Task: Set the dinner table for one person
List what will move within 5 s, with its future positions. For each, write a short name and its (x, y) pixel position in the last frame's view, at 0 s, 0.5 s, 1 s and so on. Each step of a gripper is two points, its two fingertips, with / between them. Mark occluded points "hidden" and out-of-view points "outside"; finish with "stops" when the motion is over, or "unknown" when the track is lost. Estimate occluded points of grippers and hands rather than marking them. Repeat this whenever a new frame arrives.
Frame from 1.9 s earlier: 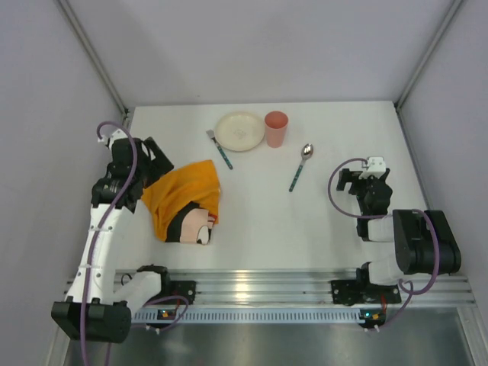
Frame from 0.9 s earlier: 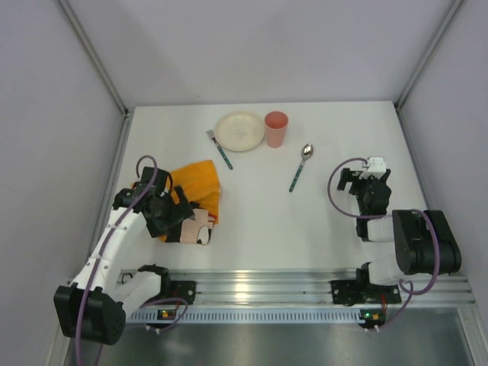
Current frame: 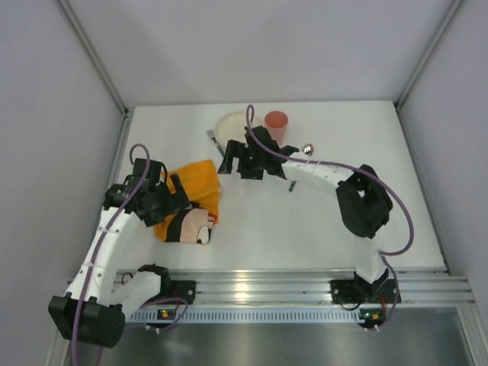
orange Mickey Mouse placemat: (185, 201) (185, 201) (185, 201) (183, 201) (180, 201) (196, 202) (233, 192) (239, 197) (242, 198) (246, 201) (254, 177)
robot's left gripper: (165, 220)/(190, 207) (152, 232)/(178, 219) (148, 236)/(175, 223) (149, 237)/(176, 223) (149, 237)/(176, 224) (145, 227)/(172, 214) (167, 205)/(191, 193) (188, 197)/(208, 186) (204, 183)/(210, 179) (205, 184)/(205, 184) (179, 158)/(179, 158)
robot's right gripper: (219, 171)/(241, 175) (192, 183)/(212, 189) (205, 187)/(226, 193) (196, 179)/(215, 185) (198, 184)/(199, 184) (217, 161)/(217, 161) (264, 195)/(265, 195) (279, 199)/(279, 199) (284, 202)/(284, 202) (295, 196)/(295, 196) (333, 157)/(334, 157)

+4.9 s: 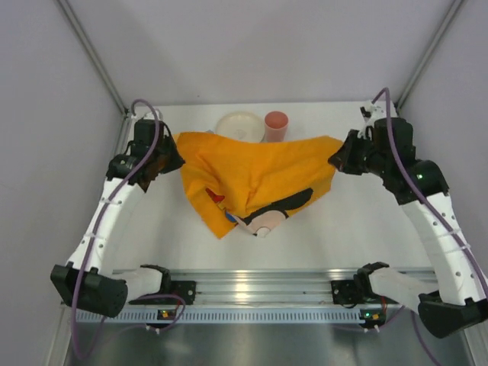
orange Mickey Mouse placemat: (253, 178) (263, 169) (254, 190) (255, 197) (255, 200) (255, 200) (255, 200) (256, 204) (256, 206) (257, 207) (260, 203)
robot's left gripper: (181, 160)/(181, 160) (146, 141)/(146, 141) (157, 146)/(157, 146) (164, 194)/(189, 184) (165, 229)/(187, 214) (178, 259)/(197, 243) (184, 254)/(193, 246) (175, 239)/(194, 222) (174, 249)/(192, 232) (190, 242)/(190, 242) (178, 206)/(178, 206)
robot's right gripper: (331, 159)/(331, 159) (385, 143)/(386, 143) (347, 139)/(347, 139) (318, 182)/(344, 188) (317, 209)/(342, 217) (312, 223)/(335, 232) (316, 213)/(323, 216) (325, 225)/(325, 226) (329, 234)/(329, 234) (328, 233)/(328, 233) (348, 201)/(349, 201)

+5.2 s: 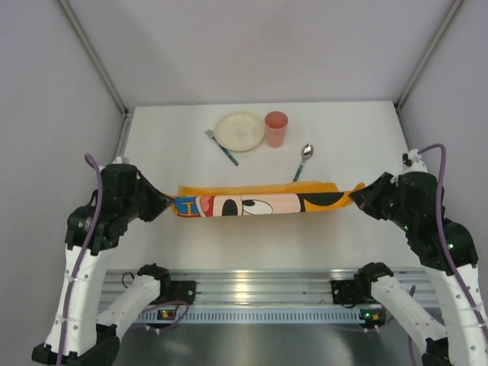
orange Mickey Mouse placemat: (261, 201) (257, 155) (249, 160) (254, 207) (256, 216) stops
spoon with green handle: (301, 167) hidden hidden (301, 167) (301, 167) (301, 167) (301, 167) (300, 167) (301, 160) (311, 146) (318, 128)
robot's left gripper: (172, 200)/(172, 200) (180, 126)/(180, 126) (167, 164)/(167, 164) (183, 249)/(185, 246) (173, 221)/(188, 203) (173, 197)/(188, 182) (176, 212)/(190, 197) (183, 203)/(197, 190) stops
robot's right gripper: (353, 192)/(353, 193) (332, 111)/(332, 111) (346, 173)/(346, 173) (330, 229)/(331, 230) (322, 230)/(341, 240) (315, 154)/(333, 164) (314, 142)/(326, 150) (300, 145)/(306, 149) (303, 150)/(303, 150) (325, 129)/(326, 129) (336, 93)/(337, 93)

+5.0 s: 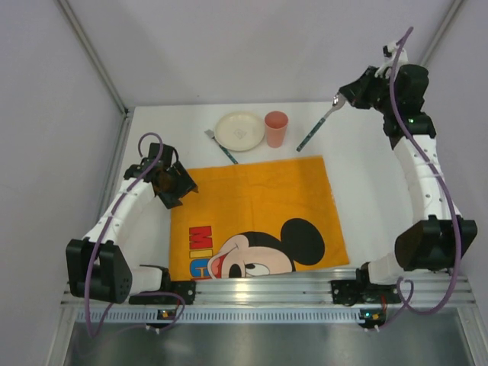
fork with green handle: (221, 148) (221, 148) (221, 148) (221, 148) (221, 148) (222, 148) (227, 146) (219, 142) (195, 134) (189, 179) (191, 225)
spoon with green handle: (320, 123) (278, 211) (292, 229) (296, 223) (301, 220) stops
robot's left gripper: (182, 203)/(196, 191) (181, 205)/(195, 194) (179, 207)/(195, 196) (180, 209)/(196, 198) (186, 193)/(201, 183) (217, 163)/(230, 156) (230, 157)/(243, 153) (225, 155)/(225, 155) (199, 130)/(199, 130) (193, 192)/(193, 192) (195, 234)/(195, 234)
robot's right gripper: (340, 90)/(341, 90) (269, 179)/(269, 179) (281, 201)/(281, 201) (292, 193)/(295, 192) (282, 184)/(304, 174) (283, 198)/(306, 190) (289, 206)/(312, 198) (290, 208)/(313, 199) (291, 203)/(315, 195) (291, 199)/(316, 194) (292, 206)/(317, 200)

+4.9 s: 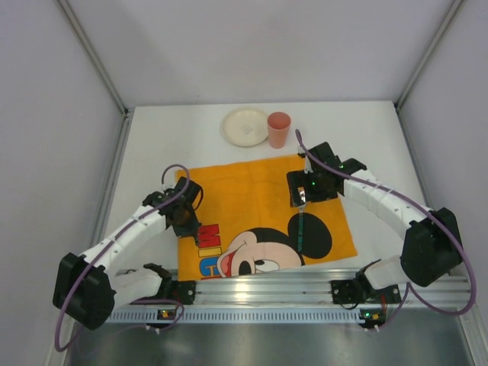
fork with green handle: (191, 224) (192, 229) (193, 234) stops
cream round plate: (246, 127) (246, 127) (246, 127) (246, 127) (248, 126) (246, 130) (254, 131) (257, 201) (257, 225) stops
pink plastic cup: (278, 130) (278, 130) (278, 130) (278, 130) (282, 131) (282, 132) (290, 130) (315, 123) (321, 138) (317, 157) (317, 159)
robot's left gripper: (194, 234)/(194, 234) (192, 244)/(198, 243) (194, 187)/(220, 180) (214, 145)/(231, 133) (228, 138)/(228, 138) (224, 140)/(224, 140) (223, 133)/(223, 133) (232, 206)/(232, 206) (217, 224)/(240, 221) (217, 195)/(240, 192) (192, 160)/(218, 158)
robot's right gripper: (292, 205)/(317, 200) (293, 208)/(317, 203) (293, 207)/(318, 202) (297, 202)/(323, 198) (291, 164)/(318, 162) (290, 126)/(311, 134) (297, 136)/(298, 136) (330, 116)/(331, 117) (334, 145)/(335, 145) (319, 161)/(332, 163) (319, 142)/(345, 145)

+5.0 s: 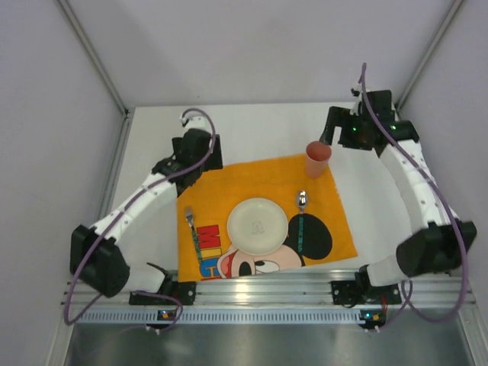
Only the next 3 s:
robot's left gripper: (190, 160)/(215, 158) (160, 183)/(184, 182) (159, 179)/(182, 177) stops
robot's right gripper: (321, 140)/(348, 143) (339, 173)/(369, 176) (333, 176)/(361, 180) (336, 194)/(362, 192) (340, 172)/(367, 172) (340, 172)/(366, 172) unknown

